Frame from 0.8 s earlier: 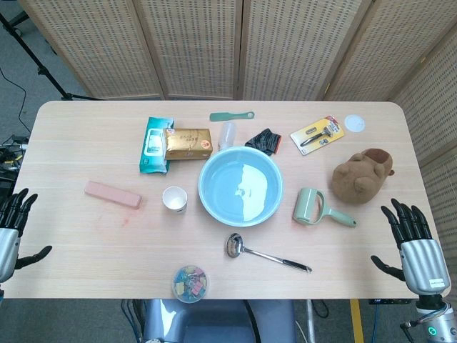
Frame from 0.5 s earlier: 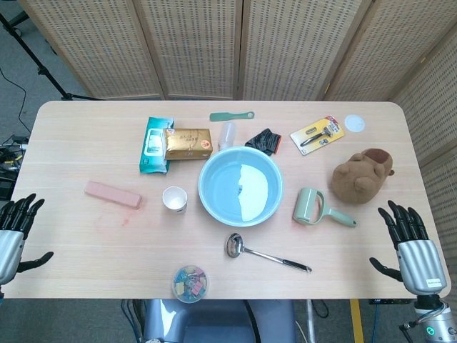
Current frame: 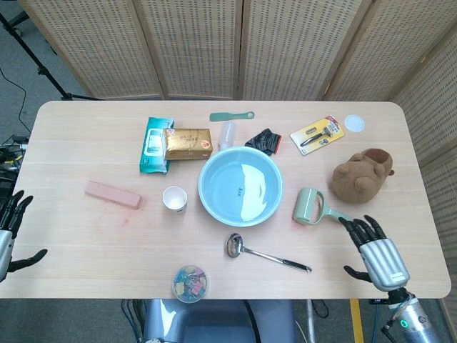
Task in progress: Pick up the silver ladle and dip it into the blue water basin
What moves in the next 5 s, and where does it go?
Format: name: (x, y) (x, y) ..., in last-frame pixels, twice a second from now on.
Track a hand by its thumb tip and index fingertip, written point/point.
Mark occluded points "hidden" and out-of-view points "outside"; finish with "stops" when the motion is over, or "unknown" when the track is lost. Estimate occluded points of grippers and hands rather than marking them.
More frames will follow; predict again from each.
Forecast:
silver ladle: (265, 256) (265, 256) (265, 256) (265, 256) (265, 256) (265, 254) (266, 252) (266, 251) (264, 252) (264, 250) (260, 238)
right robot hand: (344, 267)/(339, 219) (312, 275)/(299, 233) (290, 279)/(275, 245) (285, 277)/(273, 249) (291, 273)/(280, 246) (292, 266)/(283, 241) (290, 263)/(282, 243) (288, 256)/(285, 247) (288, 254)/(285, 246) (289, 250)/(286, 244) (287, 235)/(285, 229)

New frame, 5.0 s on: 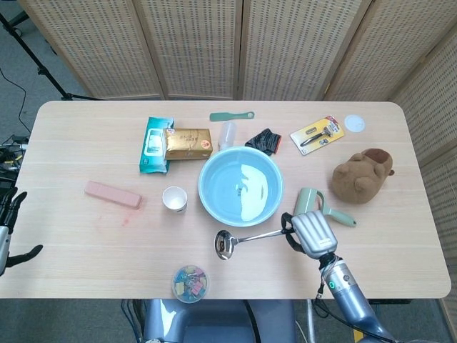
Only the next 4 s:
silver ladle: (259, 237) (243, 200) (252, 177) (258, 165) (259, 169) (257, 181) (259, 189) (260, 181) (260, 177)
left robot hand: (42, 247)/(26, 193) (41, 248)/(24, 194) (37, 247)/(18, 193) (35, 244)/(15, 191) (36, 243)/(16, 189) (38, 244)/(18, 190) stops
right robot hand: (287, 234)/(284, 228) (270, 200)/(264, 188) (268, 177)/(265, 166) (266, 165)/(264, 155) (265, 169)/(261, 160) (264, 180)/(261, 170) (270, 185)/(267, 173) (275, 177)/(273, 164) (276, 173)/(275, 159)

